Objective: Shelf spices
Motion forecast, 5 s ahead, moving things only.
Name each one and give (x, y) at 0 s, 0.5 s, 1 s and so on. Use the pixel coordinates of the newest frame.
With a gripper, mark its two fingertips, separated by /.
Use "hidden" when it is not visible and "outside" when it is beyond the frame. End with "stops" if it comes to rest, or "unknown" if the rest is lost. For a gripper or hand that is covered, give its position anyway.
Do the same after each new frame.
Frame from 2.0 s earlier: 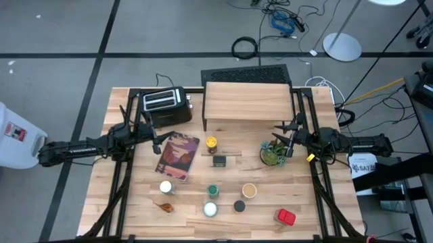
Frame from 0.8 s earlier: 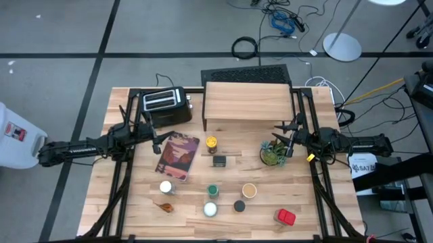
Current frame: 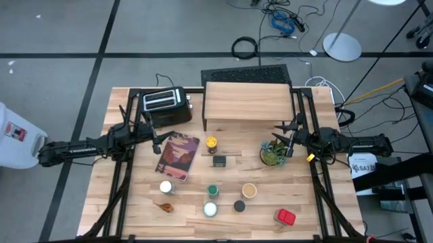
robot's right gripper: (272, 133)/(273, 127) (272, 132)/(274, 126) (273, 131)/(275, 125) (301, 124)/(302, 116) (293, 110)/(294, 101) (275, 121)/(275, 113) (271, 145)/(272, 139) (246, 155)/(245, 149) (263, 147)/(262, 138) (253, 139)/(251, 129) (253, 132)/(251, 124)

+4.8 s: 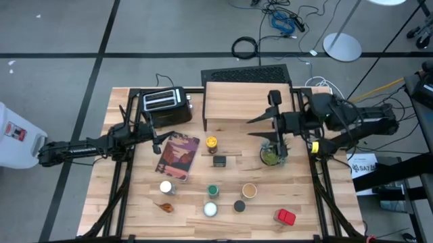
robot's left gripper: (173, 124)/(175, 132) (169, 118)/(171, 127) (166, 123)/(166, 133) (174, 131)/(172, 140) (186, 134)/(185, 144) (184, 141)/(183, 150) (185, 147)/(183, 156) (197, 141)/(197, 150) (204, 139)/(205, 149) (206, 134)/(208, 147) (211, 137)/(211, 150)
robot's right gripper: (248, 133)/(247, 123) (260, 140)/(259, 132) (267, 151)/(266, 144) (267, 166)/(266, 159) (257, 172)/(255, 161) (242, 171)/(242, 160) (232, 164)/(233, 153) (235, 159)/(236, 149) stops

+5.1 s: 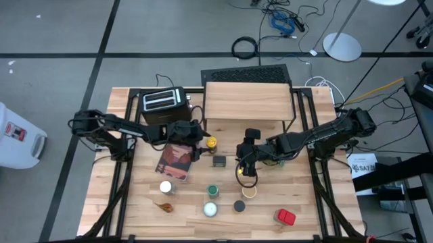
brown spice bottle: (212, 145) (212, 145) (212, 144) (212, 144) (212, 142) (213, 141) (214, 142) (217, 142) (221, 142) (222, 140) (224, 137)
yellow bottle lid: (211, 141) (211, 141) (211, 141) (211, 140) (211, 139) (212, 138) (212, 139) (215, 140) (219, 140) (219, 138) (216, 134)
robot's left gripper: (211, 137)/(212, 150) (215, 136)/(216, 151) (216, 136)/(217, 149) (216, 138)/(217, 147) (217, 137)/(218, 146) (218, 133)/(218, 142) (220, 137)/(219, 147) (225, 139)/(223, 149) (230, 140)/(228, 151) stops
robot's right gripper: (235, 158)/(237, 147) (234, 158)/(236, 147) (234, 158)/(235, 147) (233, 159)/(235, 149) (231, 159)/(233, 149) (226, 154)/(228, 144) (221, 152)/(223, 141) (218, 149)/(220, 138) (217, 148)/(220, 138) (218, 147)/(220, 138) (220, 144)/(222, 135)

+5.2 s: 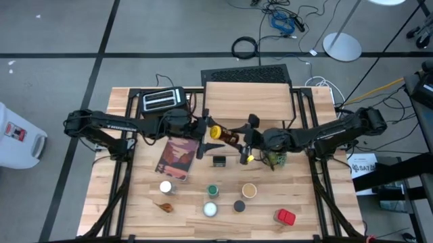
brown spice bottle: (225, 136) (226, 134) (227, 133) (227, 133) (227, 135) (226, 140) (225, 142) (224, 139) (223, 131) (223, 123) (223, 115)
yellow bottle lid: (215, 132) (216, 130) (217, 129) (218, 130) (219, 132) (219, 137) (220, 139) (221, 136) (221, 128) (221, 120) (221, 111)
robot's left gripper: (226, 131)/(224, 147) (223, 127)/(222, 143) (224, 129)/(223, 141) (226, 129)/(225, 140) (226, 131)/(225, 143) (225, 136)/(224, 147) (225, 138)/(223, 149) (225, 138)/(223, 149) (225, 134)/(224, 145) (224, 122)/(224, 133) (222, 111)/(223, 122)
robot's right gripper: (226, 138)/(228, 129) (228, 135)/(231, 126) (228, 136)/(231, 127) (227, 136)/(230, 127) (228, 139)/(230, 130) (228, 145)/(229, 135) (222, 149)/(223, 140) (221, 148)/(222, 139) (221, 143)/(222, 135) (221, 130)/(222, 122) (221, 120)/(224, 112)

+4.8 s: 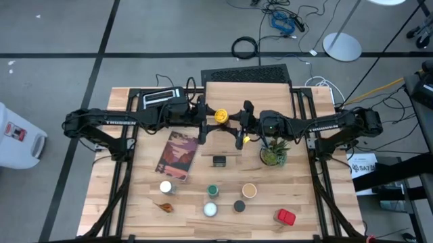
brown spice bottle: (223, 118) (224, 109) (227, 103) (228, 101) (228, 101) (229, 101) (233, 102) stops
yellow bottle lid: (221, 115) (223, 106) (226, 98) (228, 96) (228, 96) (229, 96) (233, 97) (231, 100) (212, 105) (195, 114) (183, 124)
robot's left gripper: (223, 115)/(224, 126) (224, 107)/(225, 117) (227, 101)/(229, 110) (226, 98)/(228, 107) (226, 99)/(228, 108) (226, 99)/(228, 108) stops
robot's right gripper: (221, 124)/(223, 116) (222, 114)/(225, 107) (223, 107)/(226, 101) (223, 105)/(227, 99) (225, 105)/(228, 99) (226, 106)/(229, 100) (228, 107)/(232, 100) (231, 108)/(235, 101) (231, 108)/(235, 100) (232, 107)/(236, 99) (235, 105)/(239, 97)

